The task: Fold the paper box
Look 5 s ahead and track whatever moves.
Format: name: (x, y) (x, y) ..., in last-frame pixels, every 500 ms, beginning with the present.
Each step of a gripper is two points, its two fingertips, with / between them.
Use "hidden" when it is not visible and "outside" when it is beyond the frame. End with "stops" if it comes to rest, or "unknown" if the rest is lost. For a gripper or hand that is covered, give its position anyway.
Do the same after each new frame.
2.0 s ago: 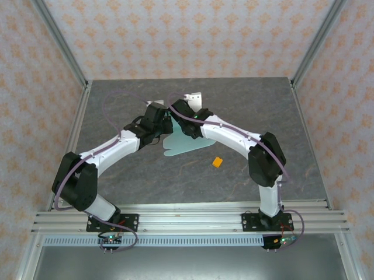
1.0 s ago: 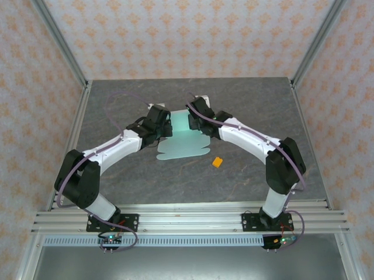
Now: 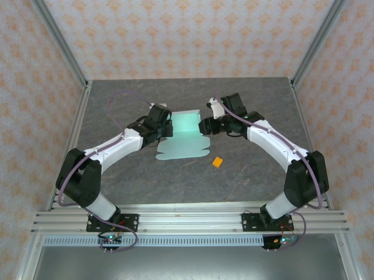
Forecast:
robot's right gripper: (200, 127)/(208, 125) (200, 130)/(204, 129) (200, 129)/(202, 128) (200, 126)/(201, 126) (200, 124)/(201, 124) (197, 124)/(202, 124) (194, 124)/(206, 122) (198, 124)/(205, 123) (202, 119)/(203, 119) (202, 116)/(203, 116) (200, 119)/(205, 118)

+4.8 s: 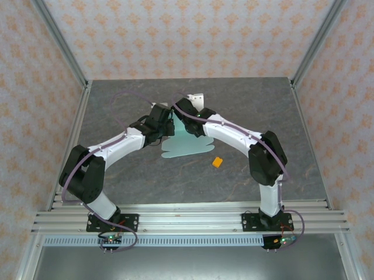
mint green paper box: (186, 136) (185, 137) (182, 140) (175, 146) (173, 148) (174, 146) (174, 146) (174, 146) (180, 144) (185, 140) (185, 136)
robot's left gripper: (168, 125)/(169, 125) (167, 128)/(168, 128) (166, 128)/(167, 128) (163, 132)/(164, 132) (163, 137)/(166, 139) (169, 121)/(175, 126) (119, 120)/(129, 119) (148, 163)/(151, 162) (159, 153)/(161, 151) (174, 126)/(176, 125) (156, 119)/(162, 116)
robot's right gripper: (201, 115)/(204, 114) (196, 122)/(205, 121) (192, 124)/(204, 122) (208, 118)/(221, 118) (210, 132)/(222, 133) (200, 138)/(211, 138) (190, 142)/(199, 143) (188, 139)/(197, 141) (190, 141)/(198, 144) (192, 144)/(200, 150) (208, 141)/(220, 144)

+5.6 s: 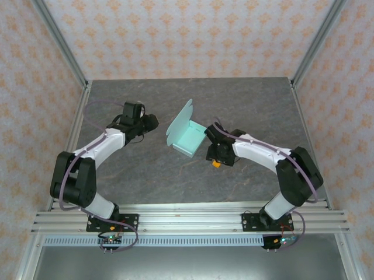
mint green paper box: (186, 132) (186, 132) (186, 132) (186, 132) (186, 132) (186, 132) (186, 132) (186, 132) (185, 132) (184, 129) (184, 124)
small orange block: (217, 162) hidden hidden hidden (188, 140) (188, 140) (188, 140) (187, 140) (186, 140) (185, 138) (185, 133)
robot's left gripper: (149, 124)/(155, 121) (147, 124)/(154, 121) (147, 126)/(153, 123) (144, 131)/(151, 128) (142, 132)/(149, 130) (141, 135)/(149, 132) stops
robot's right gripper: (212, 157)/(225, 161) (212, 161)/(222, 164) (214, 155)/(219, 156) (191, 135)/(195, 136) (185, 135)/(195, 138) (203, 120)/(213, 122) (199, 120)/(205, 119) (199, 127)/(202, 126) (198, 127)/(201, 127) (199, 129)/(201, 129) (201, 129)/(202, 129)

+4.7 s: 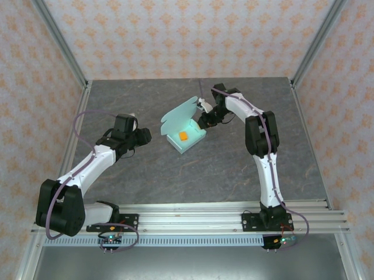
mint green paper box: (183, 127) (184, 123) (185, 119) (188, 117) (190, 116) stops
small orange block: (183, 136) (186, 132) (188, 128) (191, 127) (192, 126) hidden (193, 126) (193, 125) (193, 127) stops
robot's left gripper: (140, 137)/(148, 135) (140, 137)/(148, 135) (140, 137)/(148, 135) (140, 137)/(148, 135) (140, 139)/(148, 136) (140, 139)/(148, 137) (140, 139)/(148, 137) (143, 139)/(151, 137) (145, 137)/(153, 135) (147, 127)/(157, 124) (158, 109)/(169, 112)
robot's right gripper: (199, 129)/(200, 128) (200, 128)/(201, 128) (202, 126)/(203, 125) (206, 124)/(206, 124) (208, 124)/(209, 123) (207, 124)/(209, 123) (204, 125)/(209, 122) (205, 130)/(214, 127) (198, 127)/(208, 127) (203, 125)/(212, 126) (213, 110)/(222, 107)

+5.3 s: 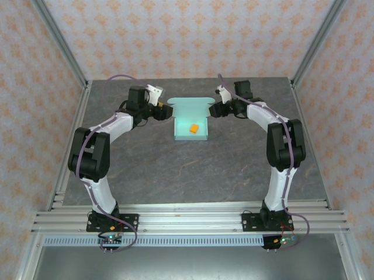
mint green paper box: (191, 118) (190, 116) (190, 115) (192, 113) (194, 112) (194, 111) (192, 112) (190, 115) (189, 119) (187, 123) (186, 128)
robot's left gripper: (163, 105)/(172, 109) (169, 106)/(175, 109) (169, 108)/(173, 109) (171, 108)/(174, 108) (172, 106)/(175, 107) (174, 107)/(175, 107) (178, 108)/(179, 108) (176, 109)/(176, 109) (172, 116)/(172, 116) (170, 122)/(170, 122) (169, 125)/(169, 125)
robot's right gripper: (209, 110)/(215, 107) (205, 109)/(209, 107) (207, 108)/(209, 107) (208, 105)/(209, 105) (208, 104)/(209, 104) (208, 104)/(209, 104) (209, 106)/(209, 106) (208, 109)/(208, 109) (204, 113)/(204, 113) (203, 119)/(203, 119) (203, 121)/(203, 121)

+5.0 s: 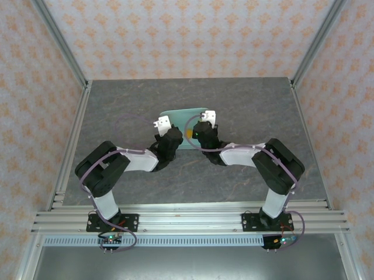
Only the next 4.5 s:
mint green paper box: (186, 128) (183, 132) (183, 136) (186, 136) (188, 137) (188, 138) stops
small orange block: (190, 133) (187, 138) (186, 140) (188, 140) (190, 140) stops
robot's left gripper: (169, 125)/(169, 125) (167, 128)/(167, 128) (167, 130)/(167, 130) (170, 132)/(170, 132) (171, 132)/(171, 132) (171, 134)/(171, 134) stops
robot's right gripper: (203, 121)/(203, 121) (201, 128)/(201, 128) (202, 130)/(202, 130) (204, 130)/(204, 130) (205, 129)/(205, 129) (205, 132)/(205, 132) stops

